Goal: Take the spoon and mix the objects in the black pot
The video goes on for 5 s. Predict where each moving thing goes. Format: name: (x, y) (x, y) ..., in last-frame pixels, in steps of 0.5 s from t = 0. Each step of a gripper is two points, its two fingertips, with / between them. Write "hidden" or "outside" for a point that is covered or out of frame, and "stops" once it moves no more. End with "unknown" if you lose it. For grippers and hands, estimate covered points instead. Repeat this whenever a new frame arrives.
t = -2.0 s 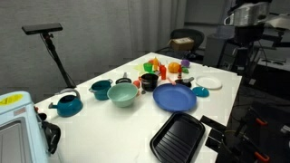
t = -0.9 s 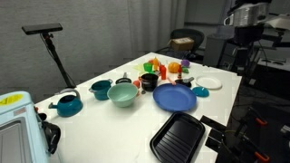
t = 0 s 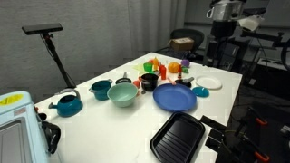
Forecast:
gripper: (217, 60)/(210, 66) (193, 56)/(185, 61) (189, 57)/(179, 62) (189, 57)/(179, 62) (187, 60)/(178, 64) (173, 62)/(163, 66) (157, 64)/(148, 70) (151, 68)/(141, 76) (150, 71)/(140, 79) (150, 72)/(141, 80) (148, 73)/(142, 78)

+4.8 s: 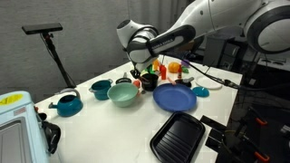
gripper: (149, 72)/(141, 79) (145, 75)/(142, 77) (146, 73)/(144, 75) (148, 68)/(140, 74) (150, 66)/(140, 74) (148, 68)/(138, 75) (148, 70)/(138, 77) (148, 69)/(139, 77) (146, 72)/(141, 75) (144, 73)/(142, 74) (143, 73)/(141, 74)

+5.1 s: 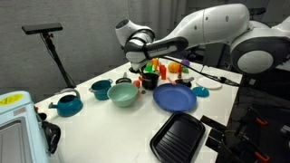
pink spoon with wooden handle: (147, 79) (146, 78) (146, 78) (146, 78) (147, 78) (148, 77) (144, 77) (140, 77) stops
gripper: (143, 73)/(141, 74) (142, 68)/(137, 73) (145, 66)/(135, 73) (148, 66)/(138, 73) (148, 68)/(142, 73) (147, 70)/(145, 71) (142, 71)/(140, 72) (136, 68)/(134, 70) (136, 67)/(134, 68) (138, 71)/(137, 73) (134, 70)/(132, 71)

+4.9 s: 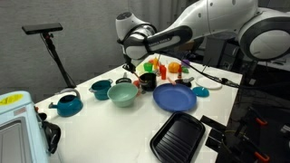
pink spoon with wooden handle: (140, 78) (142, 75) (145, 74) (148, 75) (144, 76) (143, 76) (142, 77) (142, 78) (143, 74) (147, 73) (148, 76)
gripper: (135, 71)/(133, 72) (135, 67)/(133, 68) (140, 64)/(139, 66) (145, 68)/(144, 69) (141, 69)/(139, 70) (141, 65)/(139, 66) (146, 64)/(144, 66) (140, 71)/(139, 72) (139, 65)/(137, 66) (144, 62)/(142, 63) (144, 67)/(142, 68)

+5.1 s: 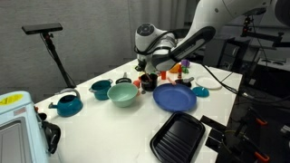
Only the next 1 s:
gripper: (144, 69)/(142, 70) (147, 71)/(146, 73) (153, 70)/(151, 72)

